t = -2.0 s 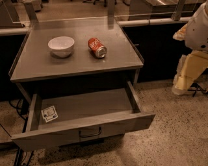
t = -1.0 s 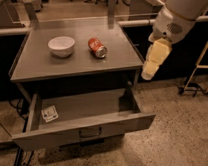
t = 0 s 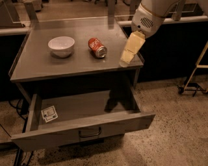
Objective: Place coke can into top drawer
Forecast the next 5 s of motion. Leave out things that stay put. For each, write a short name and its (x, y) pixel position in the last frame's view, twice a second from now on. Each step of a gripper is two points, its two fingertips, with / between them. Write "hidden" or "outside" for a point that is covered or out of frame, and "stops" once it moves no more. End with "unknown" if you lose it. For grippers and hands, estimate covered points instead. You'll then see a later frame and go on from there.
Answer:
robot gripper with yellow fingers: (123, 65)/(125, 58) (112, 49)/(116, 42) (107, 41)/(111, 35) (101, 37)/(107, 32) (84, 32)/(98, 27) (84, 34)/(97, 29) (84, 37)/(98, 32) (84, 41)/(98, 35) (85, 45)/(99, 39) (87, 49)/(100, 42) (88, 54)/(101, 46)

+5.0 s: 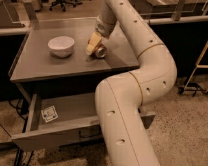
red coke can: (97, 48) (97, 47) (97, 47) (95, 45) (95, 42) (96, 38) (97, 34) (99, 34) (99, 38) (98, 45) (98, 44)
robot gripper with yellow fingers: (88, 54)/(101, 46) (90, 53)/(99, 46) (91, 53)/(98, 46) (91, 51)/(97, 45) (92, 48)/(97, 42) (93, 44)/(98, 38) (94, 41)/(98, 35) (96, 41)/(100, 35) (96, 45)/(100, 39) (95, 53)/(99, 46) (95, 53)/(98, 46)

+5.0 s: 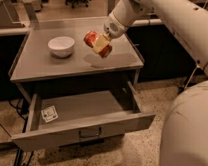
red coke can: (98, 44) (97, 48) (97, 52) (95, 59) (91, 73) (92, 78) (92, 80) (92, 91) (92, 101) (91, 103) (92, 103)
robot gripper with yellow fingers: (95, 53)/(98, 46) (94, 56)/(98, 49) (93, 60)/(97, 53) (91, 68)/(95, 61) (87, 82)/(92, 74) (88, 86)/(92, 79) (87, 89)/(92, 81) (87, 99)/(92, 92) (87, 108)/(93, 101) (87, 110)/(92, 103) (87, 110)/(93, 103)

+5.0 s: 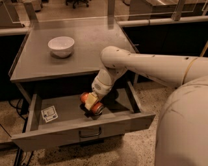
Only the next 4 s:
red coke can: (92, 103) (95, 106) (99, 108) (98, 107) (97, 106) (95, 105) (94, 105) (94, 105) (95, 107)
robot gripper with yellow fingers: (87, 110)/(93, 103) (90, 112)/(96, 105) (94, 115)/(100, 108) (93, 113)/(100, 107) (92, 112)/(98, 105) (90, 111)/(96, 105) (89, 111)/(95, 104) (89, 111)/(96, 104) (87, 112)/(99, 103)

